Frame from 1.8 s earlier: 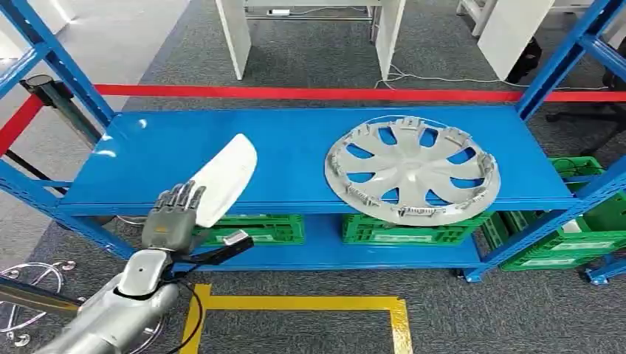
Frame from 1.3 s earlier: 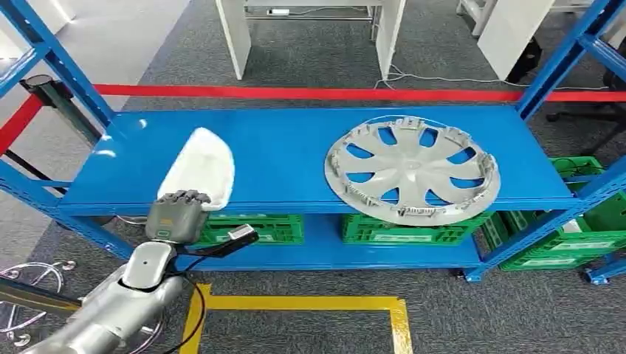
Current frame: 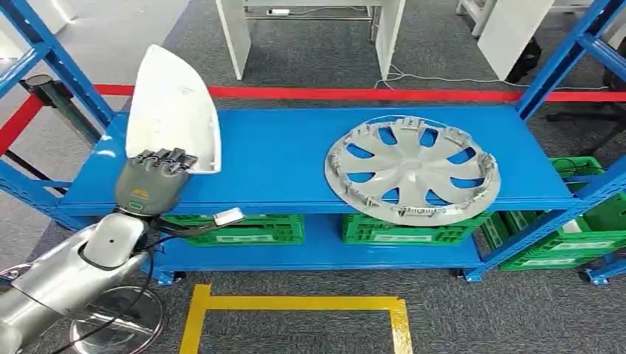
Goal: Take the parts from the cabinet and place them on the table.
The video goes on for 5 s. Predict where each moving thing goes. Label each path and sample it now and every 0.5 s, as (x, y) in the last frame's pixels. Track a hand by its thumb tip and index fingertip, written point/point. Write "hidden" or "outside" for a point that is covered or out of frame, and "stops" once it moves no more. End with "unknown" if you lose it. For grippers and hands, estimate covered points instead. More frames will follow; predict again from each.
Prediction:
white curved plastic cover: (173, 116) (160, 122) (144, 128) (126, 131) (118, 131) (122, 129) (128, 132) (134, 134) (132, 136) (121, 137) (118, 137)
left robot hand: (186, 168)/(196, 159) (175, 174)/(185, 165) (160, 180)/(170, 171) (142, 186)/(153, 178) (135, 188)/(146, 179) (138, 186)/(149, 177) (144, 187)/(154, 179) (150, 189)/(160, 180) (148, 191)/(159, 182) (138, 193)/(149, 184) (135, 192)/(146, 184)

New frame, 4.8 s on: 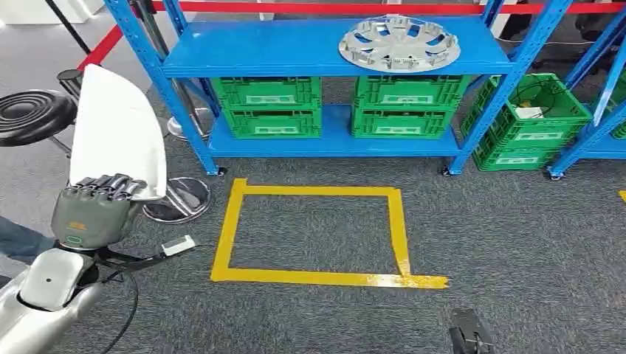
white curved plastic cover: (117, 138) (119, 135) (110, 136) (97, 138) (98, 143) (94, 145) (89, 147) (77, 147) stops
left robot hand: (135, 194)/(146, 185) (136, 191)/(147, 182) (127, 192)/(137, 183) (114, 193)/(124, 185) (114, 198)/(125, 190) (110, 200)/(120, 192) (106, 202)/(116, 194) (97, 203)/(108, 195) stops

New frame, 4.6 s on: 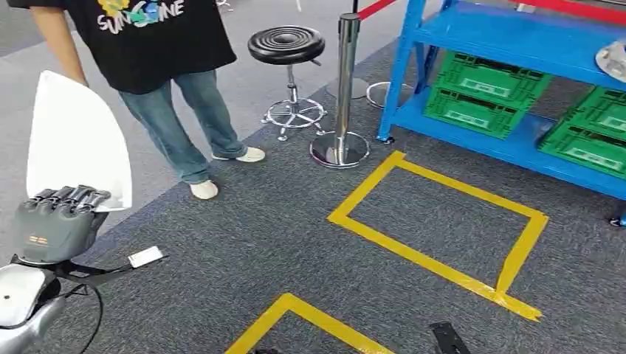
white curved plastic cover: (78, 147) (77, 141) (75, 135) (79, 130) (82, 125) (77, 120) (76, 118) (75, 117) (77, 114) stops
left robot hand: (99, 203)/(110, 195) (98, 199)/(109, 190) (98, 194)/(109, 185) (102, 189)/(112, 180) (105, 185)/(116, 176) (101, 181)/(112, 173) (100, 180)/(111, 171) (101, 179)/(111, 170) (104, 176)/(114, 167) stops
human hand: outside outside outside (306, 71)/(301, 68) (374, 79)/(370, 76) (442, 89)/(437, 86) (510, 101)/(505, 99) outside outside outside outside

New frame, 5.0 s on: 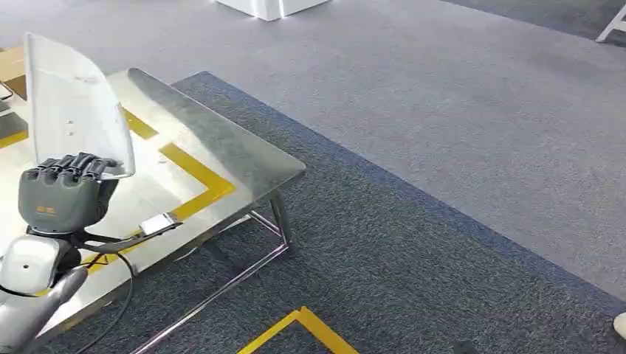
white curved plastic cover: (78, 111) (76, 111) (74, 111) (72, 111) (70, 111) (60, 109) (59, 110) stops
left robot hand: (106, 172)/(116, 163) (104, 172)/(115, 163) (103, 171)/(113, 163) (101, 171)/(112, 163) (99, 172)/(110, 163) (91, 171)/(102, 162) stops

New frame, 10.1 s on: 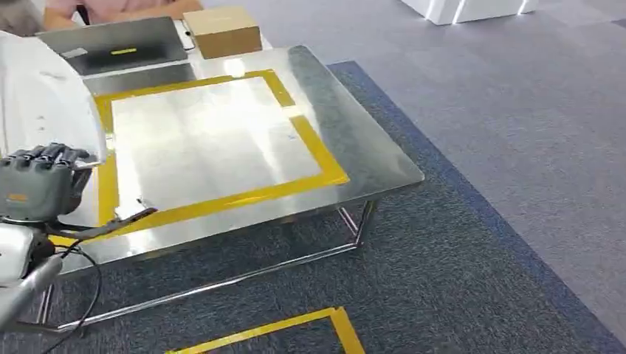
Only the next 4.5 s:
white curved plastic cover: (45, 102) (44, 105) (43, 107) (45, 105) (49, 101) (61, 97) (92, 98) (148, 127) (173, 159) (182, 167)
left robot hand: (77, 163)/(88, 155) (76, 165)/(86, 157) (75, 167)/(85, 158) (76, 165)/(87, 156) (79, 161)/(90, 152) (88, 152)/(97, 144) (111, 142)/(119, 133) (155, 160)/(162, 147) (176, 190)/(184, 173) (175, 196)/(190, 163)

